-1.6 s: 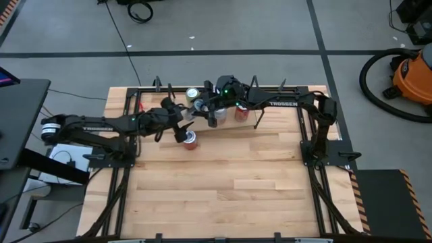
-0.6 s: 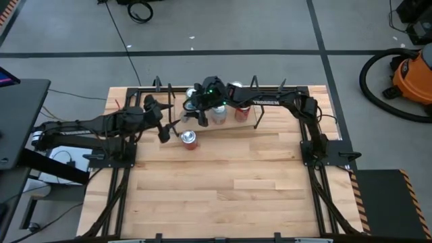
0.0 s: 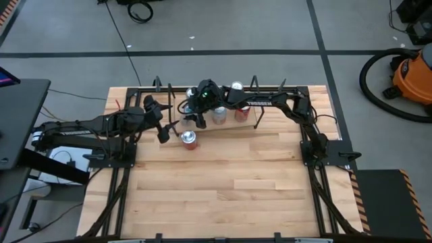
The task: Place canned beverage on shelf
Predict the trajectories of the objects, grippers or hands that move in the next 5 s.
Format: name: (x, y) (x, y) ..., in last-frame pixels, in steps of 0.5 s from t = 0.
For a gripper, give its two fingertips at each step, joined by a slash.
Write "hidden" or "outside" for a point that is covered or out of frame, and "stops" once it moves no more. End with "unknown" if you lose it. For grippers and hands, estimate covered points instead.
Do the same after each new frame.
robot's left gripper: (173, 106)/(180, 121) (173, 107)/(180, 121) (175, 108)/(181, 122) (175, 108)/(181, 123) (174, 110)/(180, 124) (174, 110)/(180, 124) (173, 105)/(181, 118) (175, 100)/(184, 112) (176, 101)/(185, 113) (176, 100)/(185, 113) (175, 97)/(184, 109)
robot's right gripper: (184, 119)/(183, 108) (185, 120)/(184, 110) (185, 121)/(184, 109) (182, 117)/(181, 104) (186, 118)/(184, 105) (188, 119)/(187, 105) (193, 119)/(192, 106) (193, 119)/(192, 106) (191, 113)/(191, 101) (191, 111)/(191, 98) (195, 107)/(194, 94)

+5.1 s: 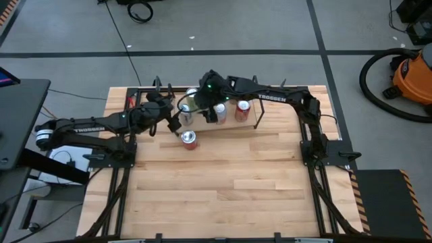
red soda can: (190, 140) (190, 140) (190, 140) (190, 140) (190, 140) (191, 139) (198, 136) (212, 134) (223, 131) (227, 130) (227, 130)
robot's left gripper: (174, 96)/(184, 108) (181, 122)/(183, 137) (176, 146)/(179, 159) (176, 149)/(181, 163) (175, 151)/(180, 164) (178, 154)/(182, 168) (185, 146)/(191, 160) (194, 140)/(198, 155) (199, 133)/(204, 148) (212, 130)/(218, 147) (213, 126)/(219, 145)
robot's right gripper: (196, 113)/(194, 100) (198, 135)/(193, 123) (193, 146)/(188, 131) (188, 147)/(183, 130) (188, 148)/(185, 132) (190, 146)/(187, 132) (195, 140)/(192, 125) (214, 143)/(212, 130) (229, 129)/(230, 120) (233, 128)/(232, 120) (233, 126)/(233, 118)

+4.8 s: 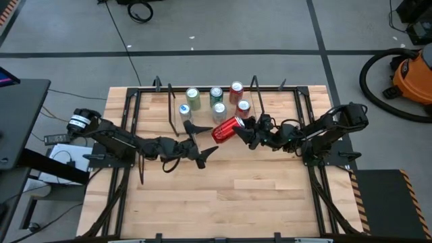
red soda can: (227, 130) (227, 130) (226, 131) (225, 131) (225, 132) (224, 133) (224, 133) (223, 130) (220, 126) (199, 155) (196, 184)
robot's left gripper: (213, 127)/(219, 146) (214, 127)/(219, 146) (213, 123)/(219, 142) (220, 123)/(226, 141) (218, 126)/(224, 142) (217, 126)/(223, 142) (217, 127)/(223, 142) (216, 126)/(223, 141) (211, 122)/(218, 137) (209, 145)/(211, 156) (196, 176)/(196, 186)
robot's right gripper: (233, 127)/(232, 119) (233, 125)/(233, 117) (236, 124)/(235, 116) (230, 127)/(230, 118) (231, 129)/(230, 119) (229, 132)/(229, 121) (226, 135)/(228, 121) (228, 134)/(225, 120) (235, 126)/(233, 112) (227, 147)/(230, 134) (230, 157)/(230, 142)

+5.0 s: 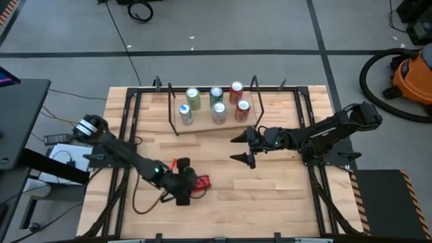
red soda can: (196, 184) (195, 182) (193, 180) (192, 178) (199, 163) (218, 162) (220, 154) (221, 149) (222, 146) (223, 144) (225, 140)
robot's left gripper: (196, 176)/(196, 186) (197, 169)/(198, 180) (193, 163)/(198, 179) (192, 163)/(196, 178) (195, 158)/(197, 170) (219, 156)/(219, 171) (222, 150)/(218, 163) (224, 143)/(220, 157) (225, 142)/(220, 156) (226, 140)/(220, 155) (227, 134)/(223, 150)
robot's right gripper: (230, 157)/(230, 142) (233, 162)/(232, 147) (234, 166)/(232, 149) (236, 170)/(233, 153) (235, 170)/(232, 152) (238, 171)/(234, 151) (232, 161)/(230, 141) (228, 158)/(226, 137) (221, 158)/(219, 137) (219, 156)/(218, 137) (218, 148)/(220, 132)

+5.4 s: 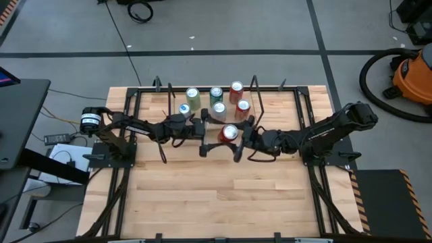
red soda can: (227, 134) (229, 136) (229, 145) (226, 150) (225, 152) (224, 156) (223, 162) (221, 165) (221, 165) (224, 166) (224, 168)
robot's left gripper: (226, 123)/(226, 143) (219, 127)/(225, 145) (220, 142)/(226, 159) (221, 143)/(227, 160) (221, 146)/(226, 160) (222, 150)/(225, 164) (223, 162)/(219, 176) (221, 164)/(215, 176) (222, 161)/(216, 174) (220, 154)/(215, 171) (212, 146)/(210, 165)
robot's right gripper: (220, 141)/(225, 126) (224, 134)/(233, 124) (223, 144)/(233, 134) (219, 149)/(229, 140) (218, 148)/(228, 139) (214, 157)/(222, 143) (216, 171)/(218, 154) (219, 173)/(218, 157) (221, 175)/(221, 159) stops

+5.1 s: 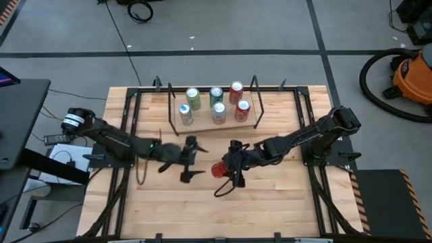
red soda can: (223, 168) (212, 157) (204, 142) (200, 132) (199, 126) (200, 120) (202, 117) stops
robot's left gripper: (210, 151)/(207, 170) (194, 158)/(194, 177) (189, 157)/(188, 176) (182, 154)/(181, 173) stops
robot's right gripper: (223, 175)/(222, 159) (212, 165)/(212, 149) (203, 148)/(204, 134) (201, 136)/(202, 122) (197, 134)/(198, 120) (201, 126)/(201, 113) (201, 123)/(202, 111) (199, 120)/(202, 108) (197, 117)/(203, 104) stops

